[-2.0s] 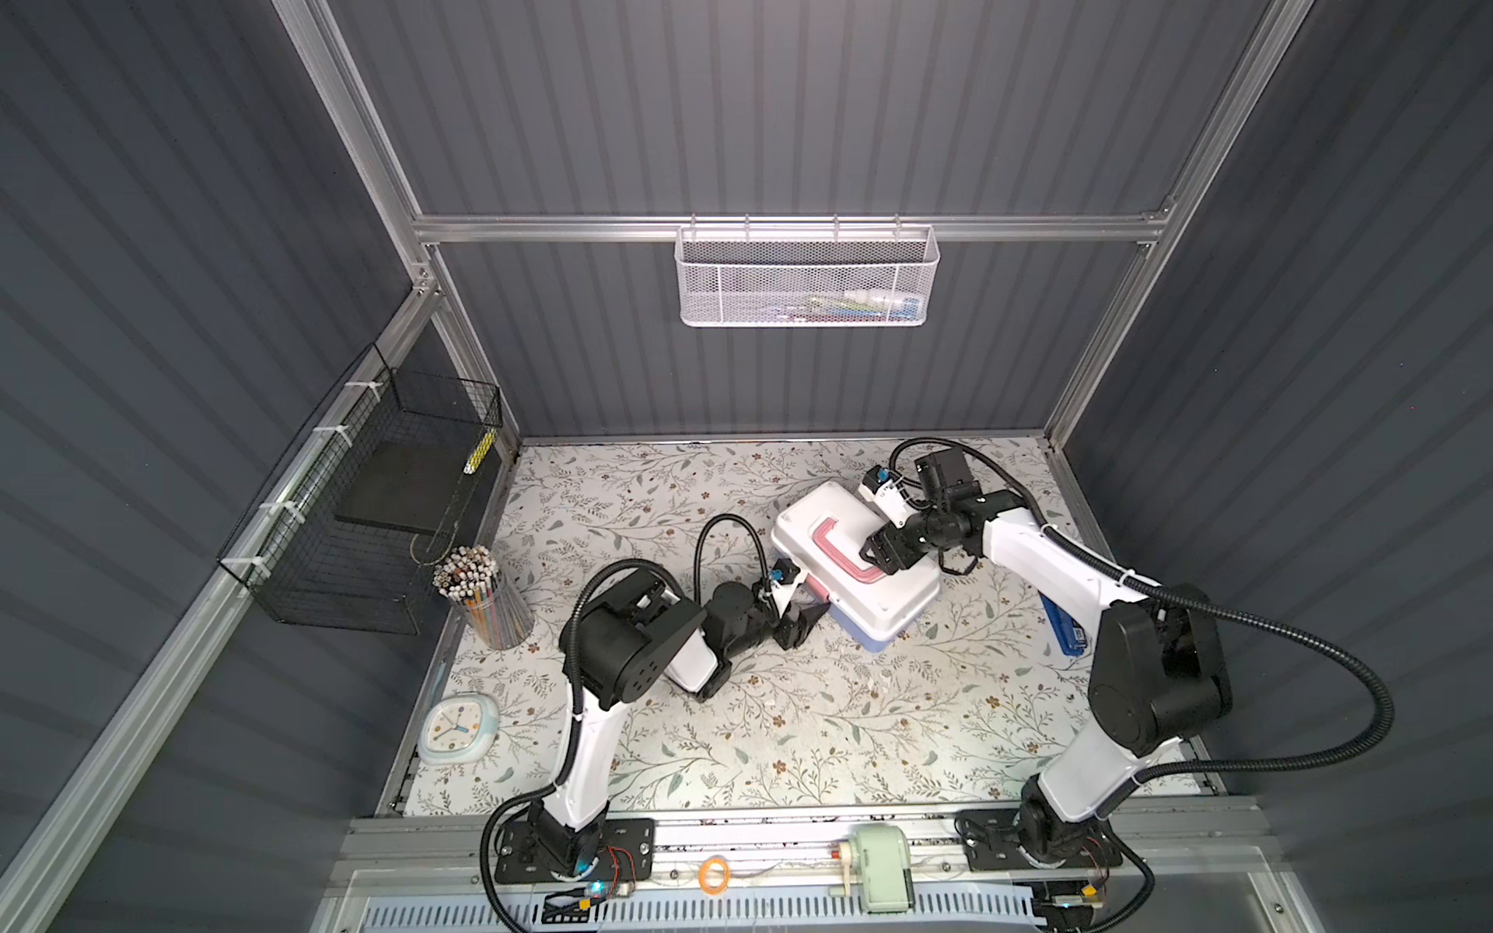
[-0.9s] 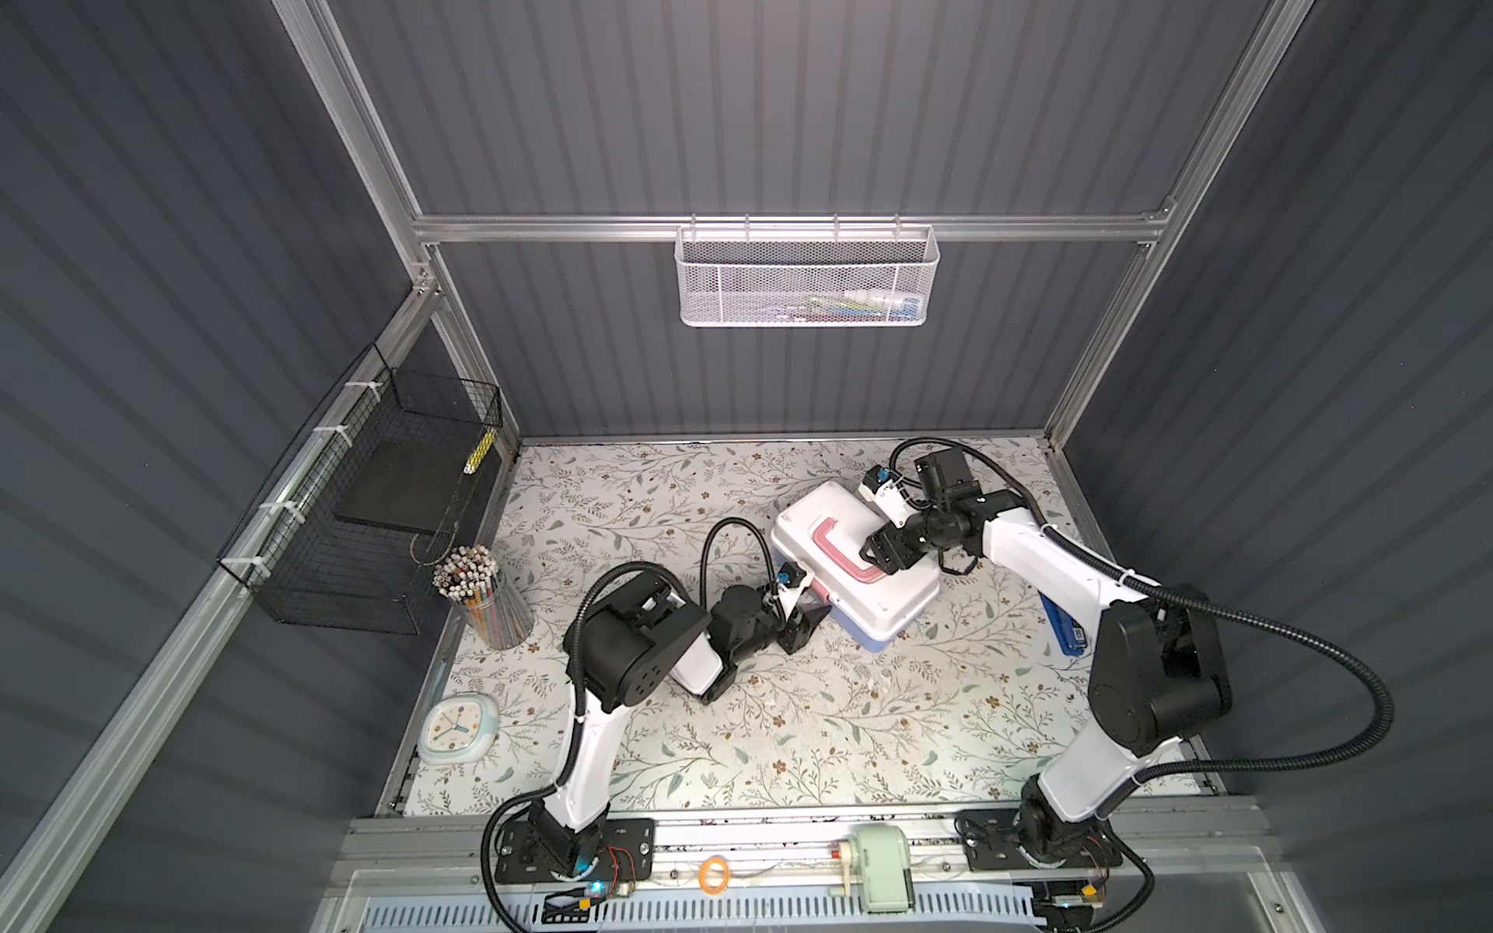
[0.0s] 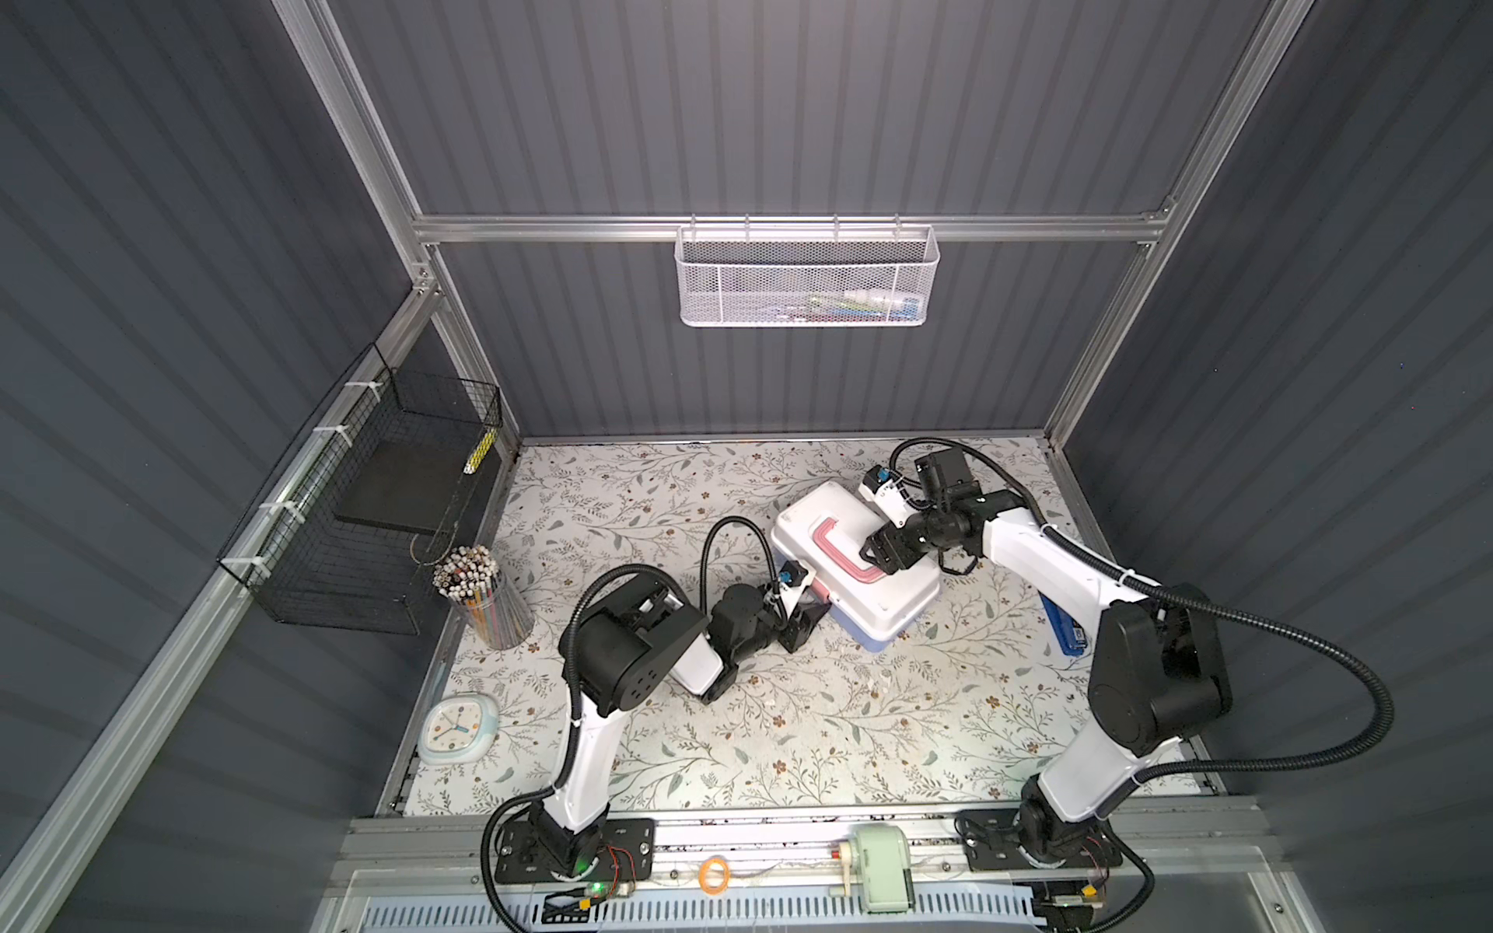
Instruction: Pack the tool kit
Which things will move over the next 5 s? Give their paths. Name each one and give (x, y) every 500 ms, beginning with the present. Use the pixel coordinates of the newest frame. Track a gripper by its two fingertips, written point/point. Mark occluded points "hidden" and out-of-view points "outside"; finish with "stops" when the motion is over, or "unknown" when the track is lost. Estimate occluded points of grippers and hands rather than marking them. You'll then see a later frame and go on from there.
robot's left gripper: (811, 586)/(829, 604) (811, 587)/(829, 604) (809, 588)/(827, 606) (808, 589)/(826, 607) (807, 590)/(824, 607) (807, 589)/(825, 607) (813, 587)/(830, 605) (810, 580)/(833, 602) (787, 551)/(830, 590) (627, 560)/(686, 564) (563, 596)/(621, 588)
robot's right gripper: (861, 562)/(889, 540) (861, 561)/(889, 539) (861, 561)/(889, 540) (861, 561)/(889, 540) (861, 561)/(889, 540) (860, 561)/(888, 540) (860, 561)/(888, 540) (858, 556)/(887, 536) (859, 555)/(904, 541) (951, 549)/(1009, 546) (967, 568)/(1025, 570)

